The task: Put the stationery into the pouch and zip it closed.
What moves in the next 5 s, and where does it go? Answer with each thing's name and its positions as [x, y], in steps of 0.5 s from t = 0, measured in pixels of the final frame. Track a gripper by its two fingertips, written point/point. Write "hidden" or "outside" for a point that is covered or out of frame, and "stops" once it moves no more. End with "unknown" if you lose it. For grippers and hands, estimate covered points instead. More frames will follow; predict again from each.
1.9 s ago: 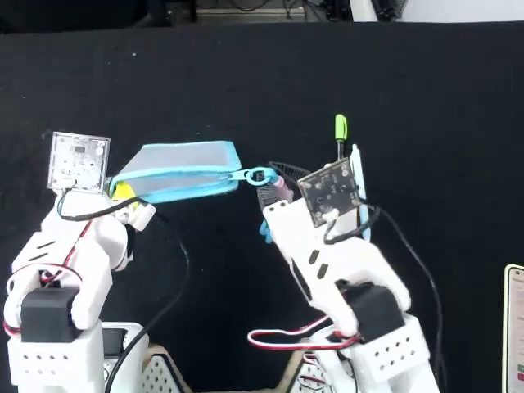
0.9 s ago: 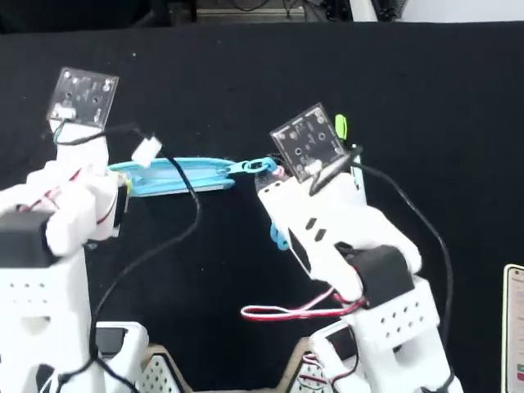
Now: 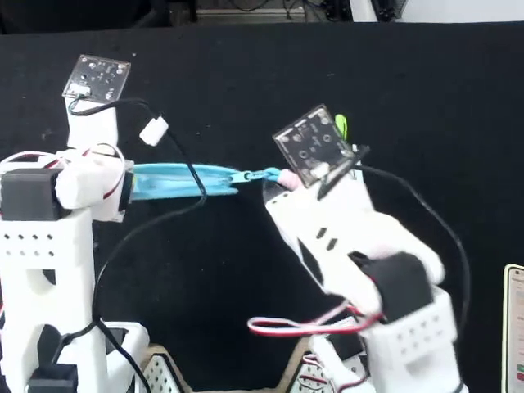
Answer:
blue mesh zipper pouch: [177, 180] [190, 171] [185, 157] [182, 173] [179, 188] stops
teal glue stick with white cap: hidden hidden [311, 208] [311, 208] [311, 208] [311, 208] [311, 208] [311, 208] [310, 208] [303, 214] [246, 230]
left gripper: [131, 178]/[121, 177] [144, 160]/[134, 158] [128, 151]/[118, 151] [127, 175]/[117, 175] [126, 199]/[117, 199] stops
right gripper: [267, 176]/[277, 170] [273, 218]/[314, 185] [295, 191]/[336, 174] [293, 192]/[333, 177] [292, 193]/[331, 180] [293, 187]/[329, 177] [295, 188]/[324, 180] [296, 189]/[317, 183] [296, 188]/[312, 183] [285, 193]/[303, 183] [218, 222]/[236, 198]

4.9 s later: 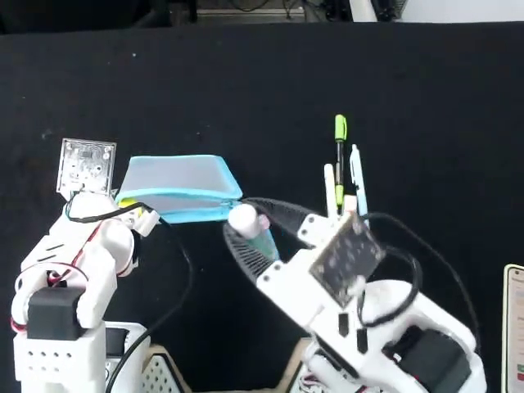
teal glue stick with white cap: [255, 233] [209, 219] [184, 199] [180, 197] [176, 185] [175, 180] stops
white pen: [332, 214] [332, 214] [332, 214] [332, 214] [332, 214] [332, 214] [332, 214] [332, 214] [332, 214] [325, 214] [310, 221]
right gripper: [226, 223]/[244, 200] [187, 218]/[205, 193] [168, 202]/[185, 180] [166, 204]/[182, 182] [181, 206]/[202, 172] [295, 160]/[333, 153] [318, 160]/[352, 157] [319, 167]/[346, 164] [321, 170]/[339, 168] [313, 169]/[324, 166] [291, 167]/[304, 162]

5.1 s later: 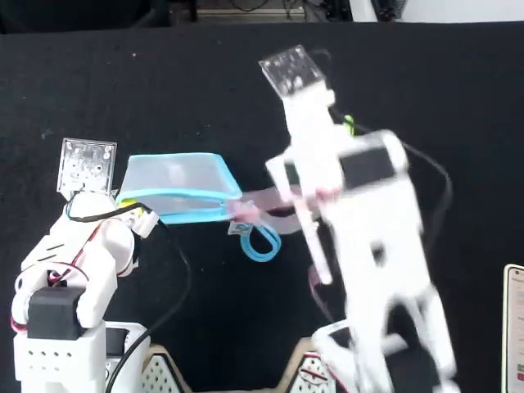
teal glue stick with white cap: [175, 180] [175, 180] [175, 180] [175, 180] [175, 180] [178, 178] [185, 174] stops
white pen: [306, 223] [262, 213] [221, 232] [207, 219] [194, 207] [185, 194] [182, 183] stops
right gripper: [285, 166]/[298, 160] [246, 204]/[260, 188] [222, 240]/[232, 220] [207, 227]/[217, 209] [192, 214]/[202, 198] [183, 211]/[195, 193] [223, 206]/[241, 185] [338, 167]/[364, 159] [342, 154]/[372, 151] [343, 134]/[371, 134] [342, 124]/[363, 126]

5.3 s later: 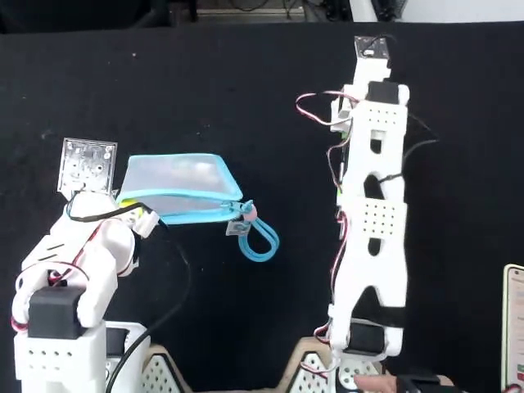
green and black marker: [345, 160] hidden hidden [314, 193] [315, 216] [317, 246] [321, 247] [320, 233] [289, 214] [253, 209] [220, 205]
right gripper: [341, 123]/[359, 124] [340, 128]/[355, 129] [332, 128]/[346, 129] [312, 150]/[325, 148] [303, 183]/[317, 180] [305, 208]/[319, 205] [307, 205]/[322, 202] [304, 185]/[323, 179] [277, 192]/[299, 178] [248, 208]/[268, 188] [216, 208]/[233, 188]

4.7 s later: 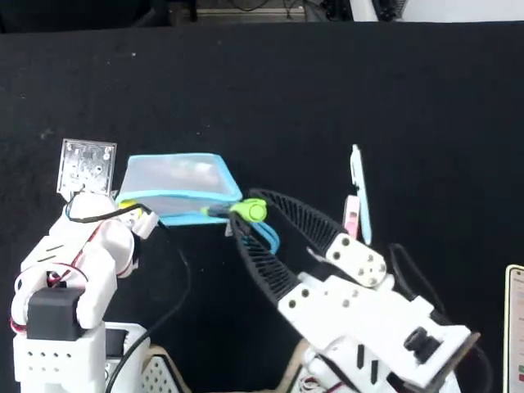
green and black marker: [235, 210] [210, 202] [195, 204] [187, 185] [185, 181] stops
right gripper: [232, 214]/[250, 192] [206, 203]/[222, 185] [187, 208]/[202, 191] [189, 213]/[203, 192] [237, 206]/[253, 191] [296, 197]/[315, 188] [345, 189]/[365, 186] [350, 181]/[370, 180] [348, 166]/[366, 165] [346, 165]/[361, 163] [343, 160]/[354, 159]

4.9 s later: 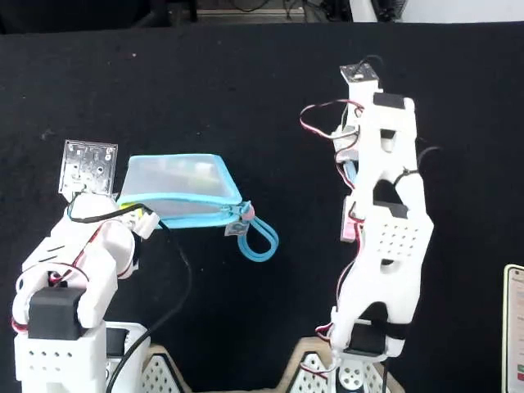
light blue pen: [357, 192] [349, 182] [328, 185] [282, 210] [238, 227] [195, 223] [194, 218] [194, 213] [189, 194] [185, 177] [185, 176]
right gripper: [345, 164]/[356, 162] [334, 147]/[346, 145] [305, 143]/[318, 138] [251, 171]/[269, 159] [224, 233]/[245, 210] [182, 230]/[196, 210] [188, 227]/[212, 196] [193, 223]/[228, 182] [217, 214]/[247, 175] [266, 197]/[291, 174] [327, 190]/[358, 184]

